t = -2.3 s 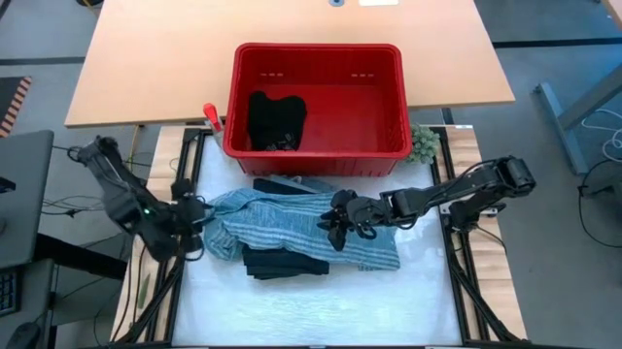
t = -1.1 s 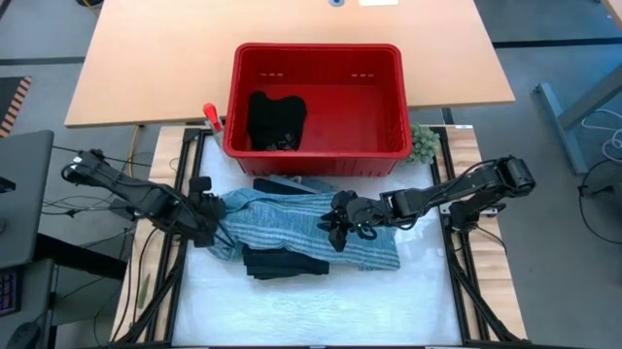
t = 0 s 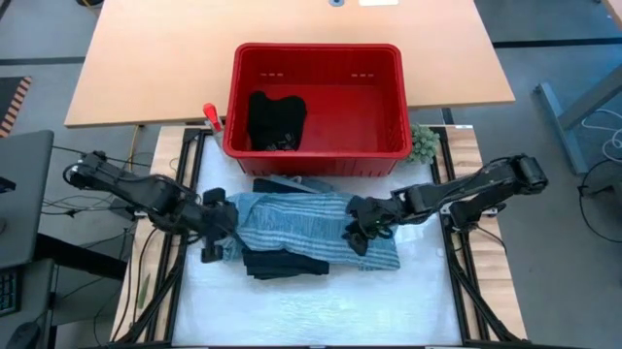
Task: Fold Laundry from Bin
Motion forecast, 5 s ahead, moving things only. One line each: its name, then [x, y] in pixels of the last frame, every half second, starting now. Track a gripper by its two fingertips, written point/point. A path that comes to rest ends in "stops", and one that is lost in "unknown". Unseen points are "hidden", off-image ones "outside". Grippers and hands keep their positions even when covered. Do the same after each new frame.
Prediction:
robot's left gripper: [234, 233]/[234, 233] [238, 232]/[239, 241] [289, 219]/[290, 234] [309, 226]/[310, 239] [300, 234]/[299, 248] [308, 238]/[310, 251] [317, 254]/[319, 267] [285, 234]/[287, 249] [301, 251]/[298, 267] [291, 237]/[288, 253] [293, 242]/[293, 243]
robot's right gripper: [341, 238]/[344, 231] [383, 238]/[395, 233] [377, 240]/[396, 236] [378, 240]/[389, 238] [386, 240]/[387, 240] [384, 235]/[384, 234] [365, 195]/[366, 194] [337, 190]/[337, 190] [343, 189]/[343, 188] [346, 192]/[347, 191] [349, 189]/[349, 188]

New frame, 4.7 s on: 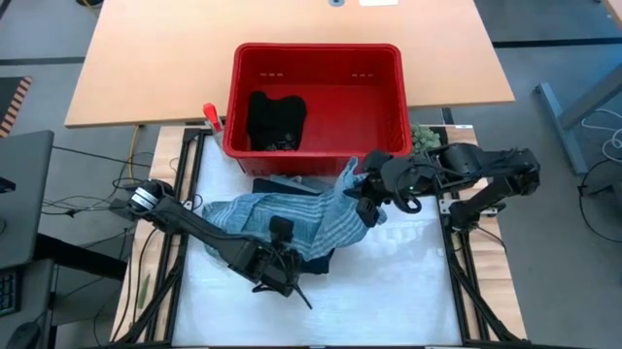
blue striped shirt: [292, 221] [294, 218] [295, 219] [295, 219] [273, 225] [245, 223] [240, 248] [235, 273] [234, 278] [236, 269] [244, 252]
robot's left gripper: [292, 235]/[289, 250] [293, 243]/[293, 243] [285, 249]/[285, 253] [291, 250]/[291, 254] [278, 267]/[278, 267] [245, 266]/[245, 266] [235, 235]/[235, 235] [203, 242]/[203, 242] [217, 200]/[217, 200] [211, 196]/[211, 196] [209, 193]/[209, 193]
robot's right gripper: [347, 191]/[348, 190] [350, 181]/[350, 180] [352, 178]/[353, 177] [352, 176]/[352, 175] [290, 165]/[291, 164] [234, 157]/[235, 152] [308, 109]/[315, 95] [328, 134]/[329, 123] [358, 212]/[355, 187] [319, 192]/[323, 175] [328, 262]/[326, 236]

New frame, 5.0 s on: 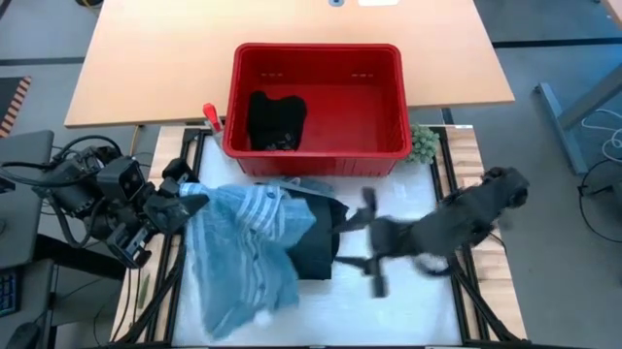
blue striped shirt: [244, 252] [241, 217] [240, 257] [240, 250] [241, 244] [247, 223] [248, 222] [259, 237] [278, 249] [287, 255] [288, 255]
robot's left gripper: [209, 193]/[209, 193] [208, 195]/[208, 195] [210, 188]/[210, 188] [211, 186]/[211, 186] [211, 186]/[211, 186] [212, 180]/[212, 180] [216, 174]/[216, 174] [239, 196]/[239, 196] [258, 226]/[258, 227] [256, 233]/[247, 243] [263, 246]/[259, 254]
robot's right gripper: [328, 262]/[326, 236] [320, 239]/[319, 219] [298, 285]/[294, 260] [283, 254]/[284, 232] [276, 238]/[277, 217] [283, 228]/[281, 205] [284, 218]/[280, 197] [293, 203]/[293, 203] [300, 237]/[299, 237] [300, 237]/[300, 236] [299, 223]/[299, 223]

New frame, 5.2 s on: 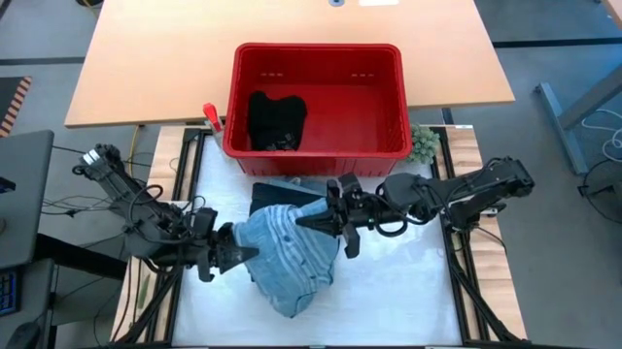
blue striped shirt: [288, 254] [289, 247] [304, 254] [336, 288] [330, 276] [316, 252] [301, 228] stops
robot's left gripper: [264, 242]/[260, 251] [267, 228]/[267, 229] [280, 268]/[280, 268] [313, 290]/[313, 290] [268, 164]/[268, 164] [268, 158]/[268, 158] [272, 163]/[272, 163] [273, 164]/[273, 164] [274, 166]/[274, 166] [275, 169]/[276, 170] [261, 178]/[263, 186]
robot's right gripper: [298, 220]/[298, 219] [298, 212]/[298, 212] [342, 247]/[341, 247] [373, 272]/[373, 272] [299, 170]/[299, 170] [309, 154]/[310, 150] [322, 159]/[321, 137] [305, 157]/[302, 134] [307, 165]/[302, 144] [305, 166]/[301, 154] [315, 174]/[315, 173]

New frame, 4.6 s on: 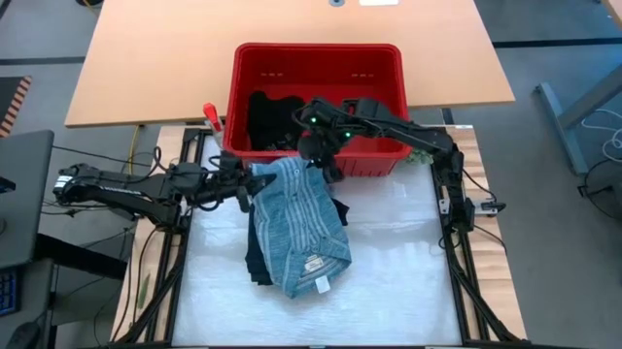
blue striped shirt: [298, 227] [298, 228] [298, 228] [298, 228] [298, 228] [299, 228] [299, 233] [311, 252] [310, 234] [285, 160] [298, 221]
robot's left gripper: [276, 173]/[277, 175] [256, 178]/[258, 187] [280, 159]/[284, 174] [285, 156]/[287, 171] [273, 149]/[276, 169] [269, 156]/[273, 176] [277, 190]/[277, 191] [291, 237]/[291, 237] [282, 190]/[282, 190] [265, 176]/[265, 176] [281, 305]/[281, 305]
robot's right gripper: [307, 168]/[305, 162] [316, 174]/[315, 173] [315, 177]/[315, 176] [315, 177]/[314, 176] [315, 177]/[315, 176] [315, 181]/[314, 180] [319, 186]/[318, 185] [345, 246]/[344, 244] [320, 181]/[319, 180] [325, 187]/[324, 185] [342, 304]/[342, 303]

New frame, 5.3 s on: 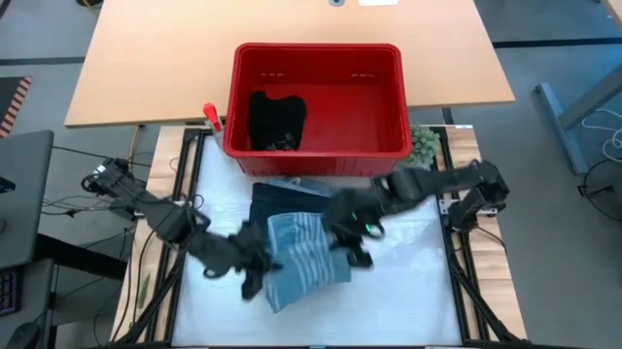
blue striped shirt: [306, 257] [302, 247] [301, 243] [301, 243] [300, 244] [298, 245] [298, 244] [296, 243] stops
robot's left gripper: [282, 271]/[282, 271] [270, 230]/[270, 230] [271, 220]/[271, 220] [273, 225]/[273, 225] [270, 228]/[270, 228] [267, 232]/[267, 232] [267, 233]/[267, 233] [261, 223]/[260, 229] [261, 235]/[255, 247] [281, 264]/[277, 281] [290, 259]/[285, 282]
robot's right gripper: [332, 253]/[332, 252] [328, 218]/[328, 214] [341, 231]/[339, 216] [355, 269]/[349, 253] [340, 296]/[332, 281] [335, 281]/[330, 266] [332, 264]/[331, 249] [330, 258]/[330, 257] [335, 263]/[335, 262] [330, 254]/[330, 253] [326, 252]/[325, 251]

